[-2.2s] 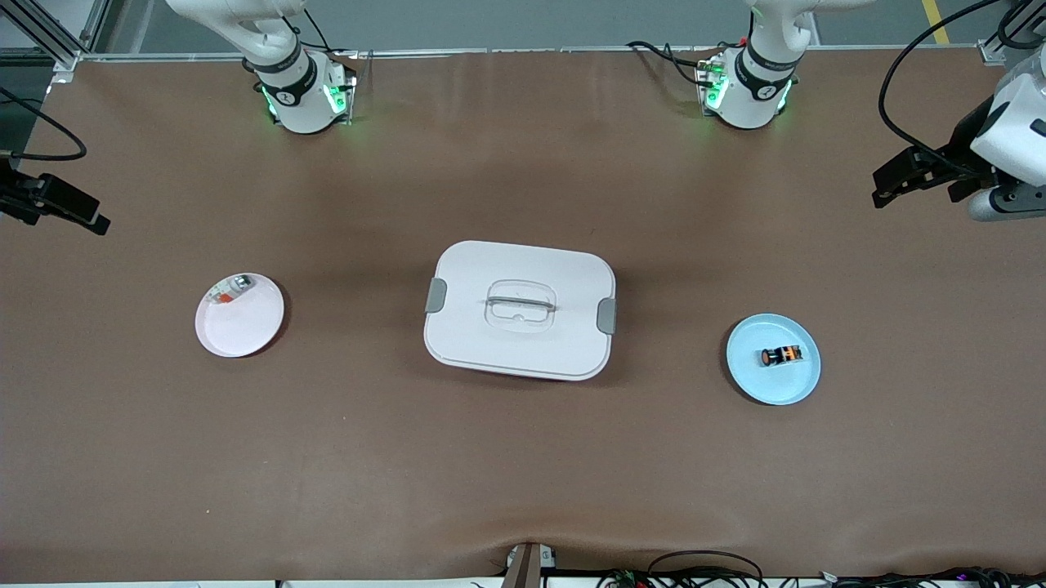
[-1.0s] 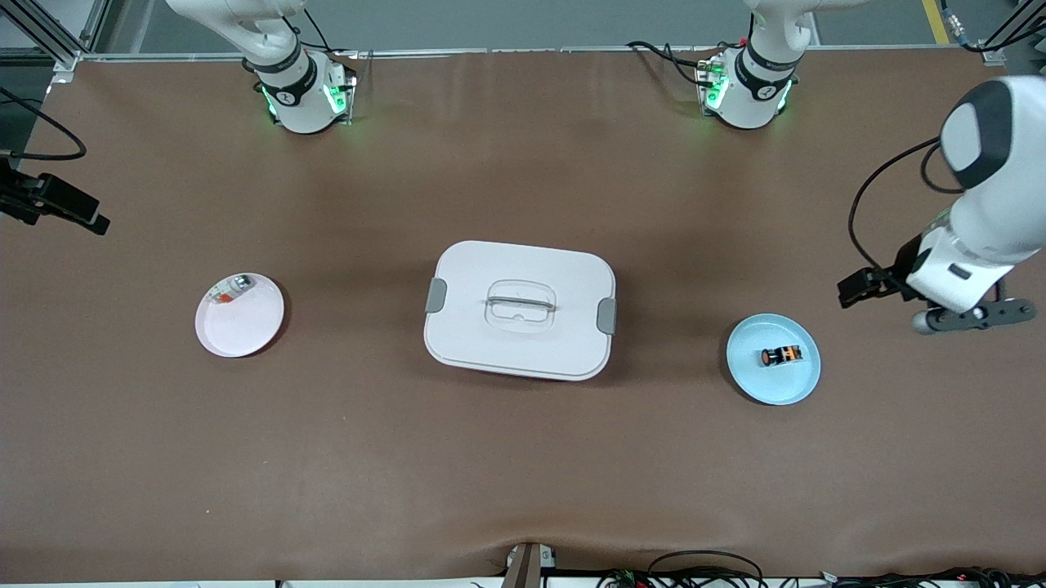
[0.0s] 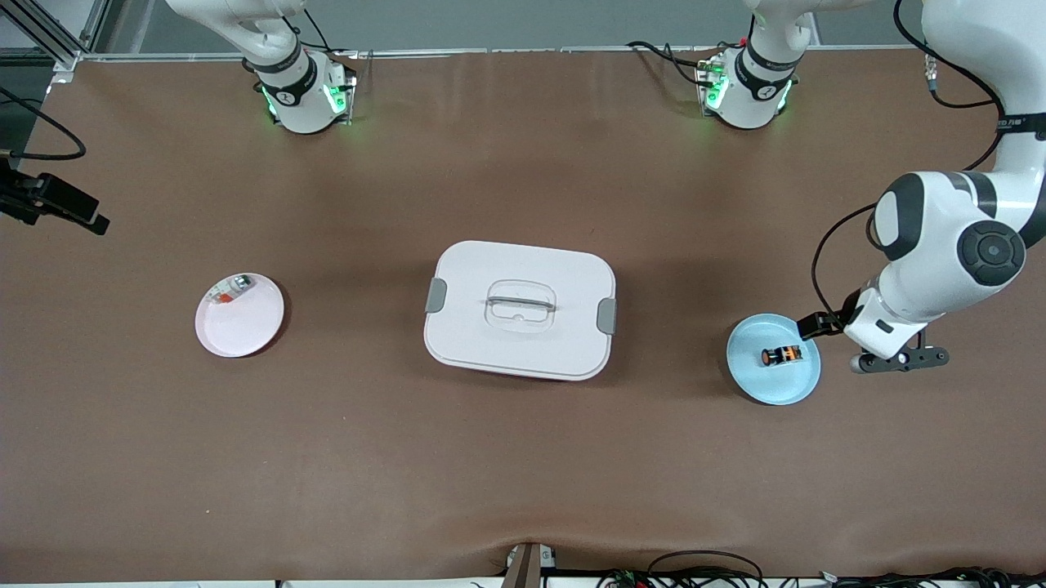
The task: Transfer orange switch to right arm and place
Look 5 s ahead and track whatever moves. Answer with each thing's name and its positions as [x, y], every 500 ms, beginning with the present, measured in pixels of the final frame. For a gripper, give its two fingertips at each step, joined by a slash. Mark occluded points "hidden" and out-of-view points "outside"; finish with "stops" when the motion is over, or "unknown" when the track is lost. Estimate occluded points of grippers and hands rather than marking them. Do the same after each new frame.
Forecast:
orange and black switch: [781, 354] [781, 354] [781, 354] [781, 354] [781, 354] hidden hidden hidden hidden [594, 239] [544, 202]
robot's left gripper: [806, 336]/[855, 331] [796, 342]/[844, 337] [786, 352]/[831, 348] [772, 359]/[815, 355] [764, 357]/[805, 353] [765, 359]/[796, 356] [765, 355]/[798, 352] [722, 327]/[755, 318] [659, 302]/[690, 286] [570, 255]/[598, 231] [514, 213]/[539, 183]
robot's right gripper: [39, 219]/[103, 228] [39, 219]/[103, 228] [39, 219]/[103, 228] [38, 219]/[103, 228] [38, 219]/[103, 228] [38, 219]/[103, 228] [38, 218]/[103, 228] [38, 218]/[103, 227] [120, 209]/[190, 210] [287, 167]/[354, 169] [385, 189]/[440, 193]

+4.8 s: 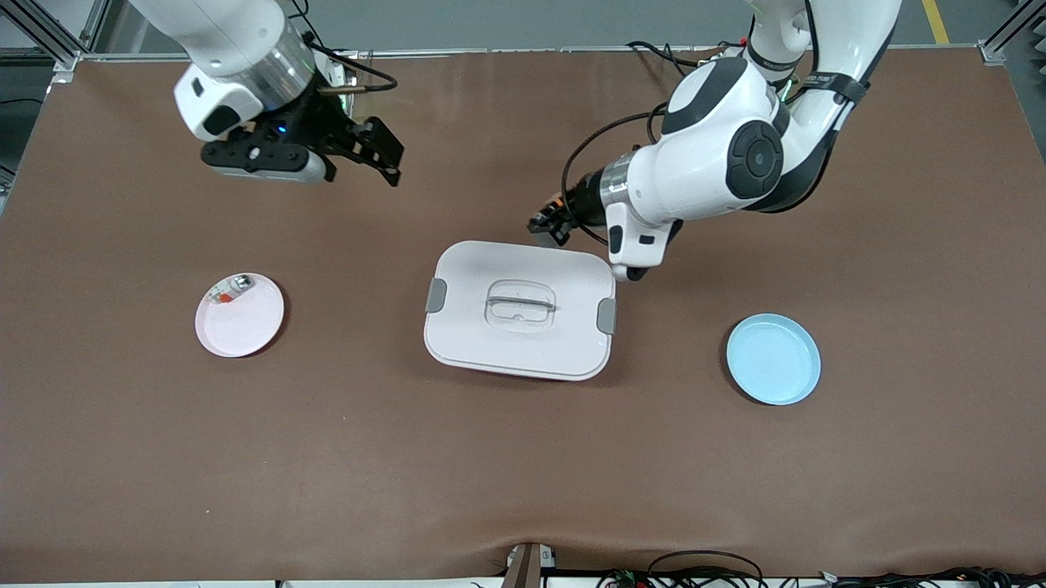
orange and black switch: [554, 207] [531, 195] [518, 196] [515, 191] [513, 193] [511, 197] [508, 199] [496, 206] [462, 181] [367, 173] [264, 180]
robot's left gripper: [533, 228]/[559, 200] [502, 210]/[525, 177] [497, 223]/[517, 187] [489, 217]/[510, 182] [488, 217]/[509, 181] [489, 218]/[509, 183] [489, 219]/[509, 183] [499, 239]/[527, 193] [582, 306]/[612, 263] [698, 332]/[741, 298] [764, 335]/[813, 303]
robot's right gripper: [337, 176]/[396, 180] [426, 192]/[475, 192] [452, 167]/[495, 171] [466, 180]/[509, 185] [480, 195]/[523, 201] [499, 198]/[525, 201] [503, 199]/[523, 202] [503, 200]/[522, 203] [471, 162]/[493, 165] [359, 155]/[386, 149] [247, 172]/[272, 157]

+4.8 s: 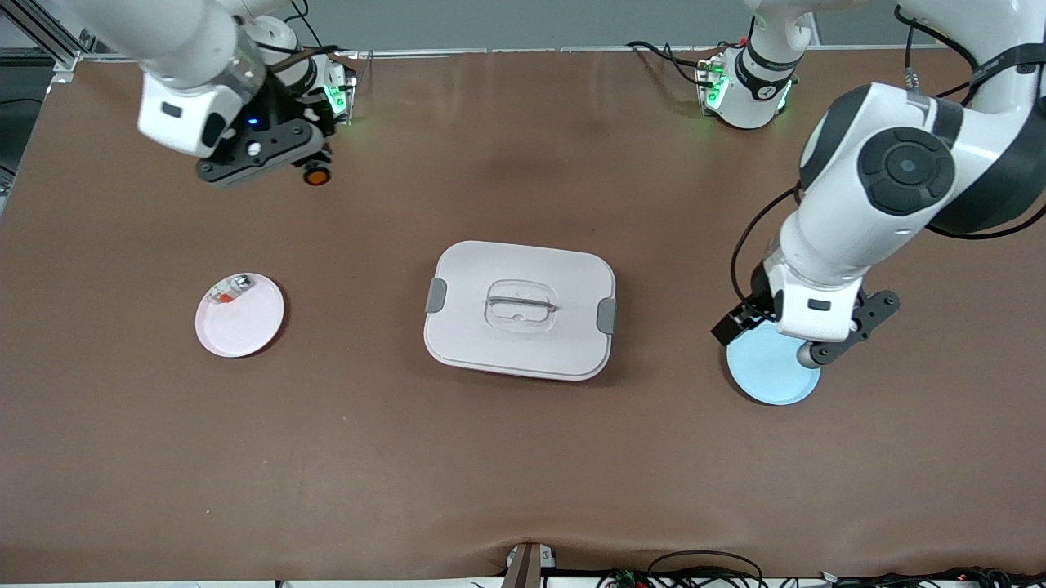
orange and black switch: [315, 168] [203, 194] [163, 248] [194, 273] [217, 295] [230, 309] [238, 313] [244, 315] stops
robot's left gripper: [727, 336]/[772, 302] [819, 327]/[875, 300] [886, 265]/[954, 251] [890, 224]/[960, 215] [883, 219]/[953, 211] stops
robot's right gripper: [299, 160]/[325, 149] [185, 193]/[207, 174] [148, 257]/[162, 236] [184, 289]/[196, 270] [204, 306]/[213, 288] [216, 322]/[225, 305] [230, 322]/[238, 306] [235, 324]/[243, 308] [232, 329]/[243, 304] [204, 332]/[232, 296] [184, 322]/[230, 305]

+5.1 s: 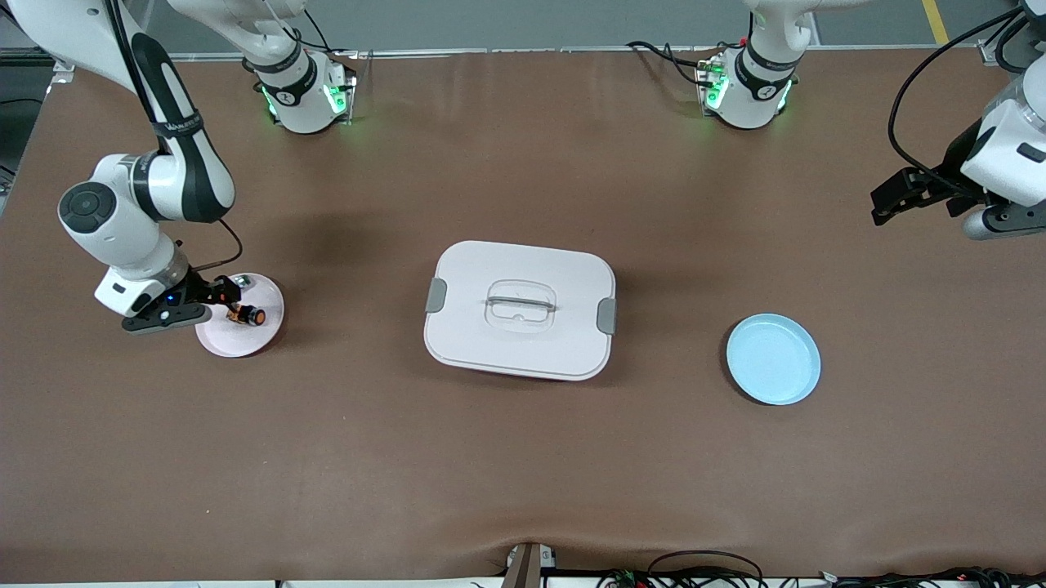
robot's right gripper: [182, 319]/[230, 309] [183, 314]/[232, 312] [139, 310]/[194, 311] [92, 265]/[154, 267] [53, 220]/[120, 223] [30, 184]/[101, 186] [25, 155]/[96, 157] [29, 165]/[100, 167] stops

